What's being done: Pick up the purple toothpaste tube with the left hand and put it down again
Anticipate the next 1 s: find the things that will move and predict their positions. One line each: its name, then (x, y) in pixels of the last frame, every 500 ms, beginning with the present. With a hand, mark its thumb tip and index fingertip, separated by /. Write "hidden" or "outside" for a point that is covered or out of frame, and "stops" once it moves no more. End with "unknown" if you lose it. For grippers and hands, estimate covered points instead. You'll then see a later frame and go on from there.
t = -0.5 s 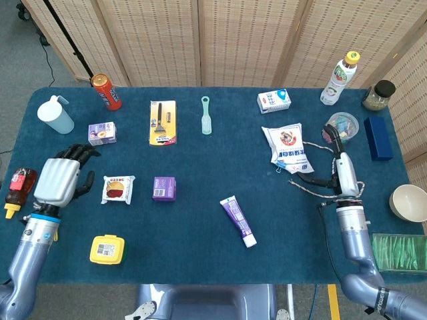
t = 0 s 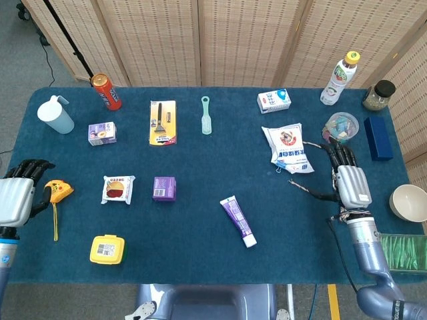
left robot hand: (49, 187)/(55, 166) (33, 211)/(36, 184) (35, 218)/(39, 191)
right robot hand: (309, 191)/(322, 145) (327, 213)/(336, 167) (334, 222)/(344, 175)

